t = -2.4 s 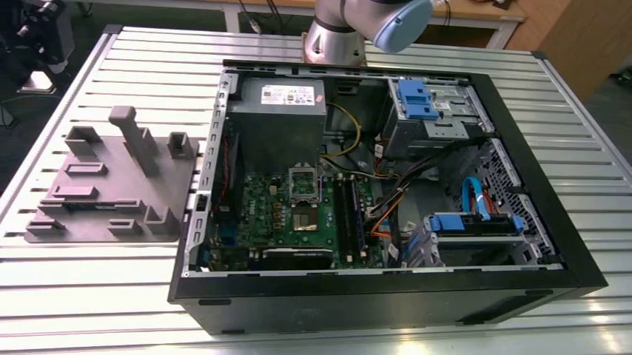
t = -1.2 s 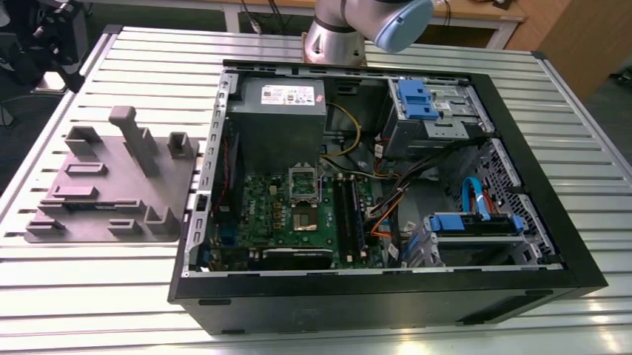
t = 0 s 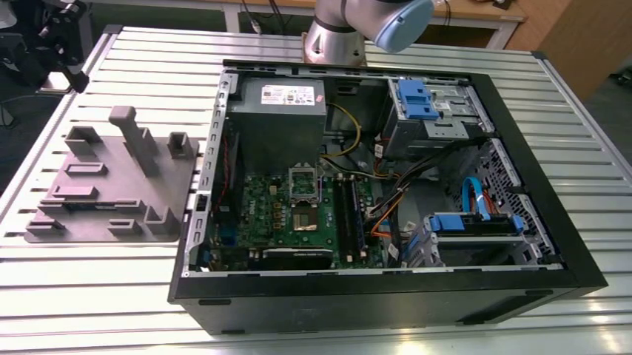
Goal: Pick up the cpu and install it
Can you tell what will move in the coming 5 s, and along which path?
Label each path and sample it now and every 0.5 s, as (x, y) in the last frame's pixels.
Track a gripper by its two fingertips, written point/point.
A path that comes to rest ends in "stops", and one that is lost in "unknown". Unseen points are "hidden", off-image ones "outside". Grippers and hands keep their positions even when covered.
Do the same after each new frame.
square silver CPU chip: (56, 83) (58, 83) (60, 83) (61, 83) (63, 83) (65, 84) (66, 84) (68, 84) (70, 84) stops
gripper: (84, 96)/(51, 96) (85, 96)/(52, 96) (87, 96)/(54, 96) (89, 96)/(56, 96) (90, 96)/(57, 96) (92, 96)/(59, 96) (93, 96)/(61, 96) (95, 96)/(62, 96) (97, 96)/(64, 96) stops

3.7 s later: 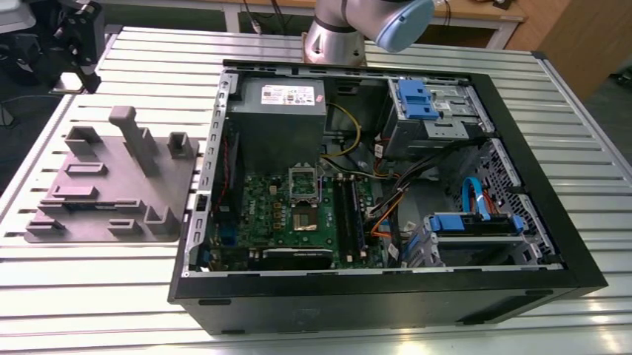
square silver CPU chip: (68, 84) (70, 84) (73, 84) (75, 84) (78, 84) (81, 84) (84, 84) (87, 84) (89, 84) (92, 84) (95, 84)
gripper: (96, 96)/(63, 96) (97, 96)/(65, 96) (99, 96)/(67, 96) (101, 96)/(69, 96) (104, 96)/(71, 96) (106, 96)/(74, 96) (109, 97)/(77, 96) (112, 97)/(80, 96) (115, 97)/(82, 96) (117, 97)/(85, 96) (120, 97)/(88, 96)

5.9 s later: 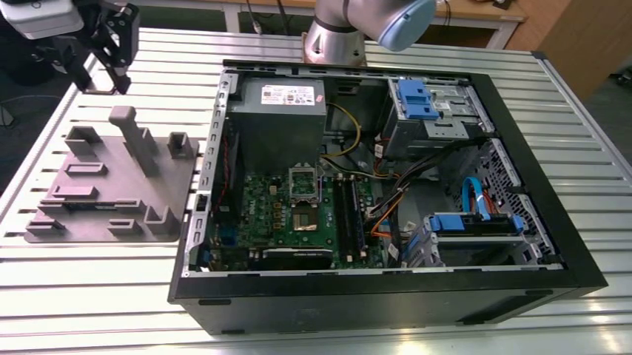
square silver CPU chip: (101, 84) (104, 84) (107, 85) (110, 85) (114, 85) (118, 85) (123, 85) (127, 85) (130, 85) (135, 85) (139, 86)
gripper: (125, 97)/(93, 96) (128, 97)/(96, 96) (132, 97)/(100, 96) (135, 97)/(103, 96) (138, 97)/(106, 96) (143, 97)/(110, 96) (147, 97)/(115, 96) (151, 97)/(119, 96) (155, 97)/(123, 96) (159, 97)/(127, 96) (162, 97)/(131, 96)

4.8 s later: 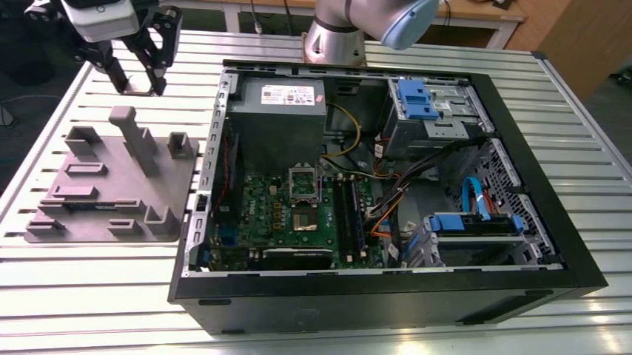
square silver CPU chip: (137, 86) (141, 86) (145, 86) (149, 86) (153, 86) (157, 86) (161, 87) (166, 87) (171, 87) (178, 87) (182, 87)
gripper: (161, 97)/(129, 96) (165, 97)/(133, 96) (168, 97)/(136, 96) (171, 97)/(139, 96) (175, 97)/(143, 96) (179, 97)/(148, 96) (183, 97)/(152, 96) (188, 97)/(156, 96) (192, 97)/(161, 96) (201, 97)/(169, 96) (204, 97)/(173, 97)

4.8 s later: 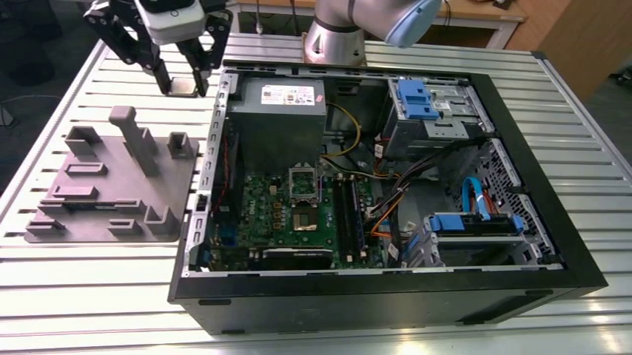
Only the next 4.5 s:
square silver CPU chip: (182, 87) (183, 88) (187, 89) (197, 89) (206, 89) (215, 90) (224, 90) (229, 90) (234, 90) (239, 91)
gripper: (203, 97)/(172, 96) (205, 98)/(173, 97) (207, 99)/(175, 98) (216, 99)/(184, 98) (226, 99)/(194, 99) (236, 99)/(205, 99) (244, 99)/(213, 99) (251, 100)/(220, 99) (256, 100)/(225, 99) (258, 100)/(227, 99)

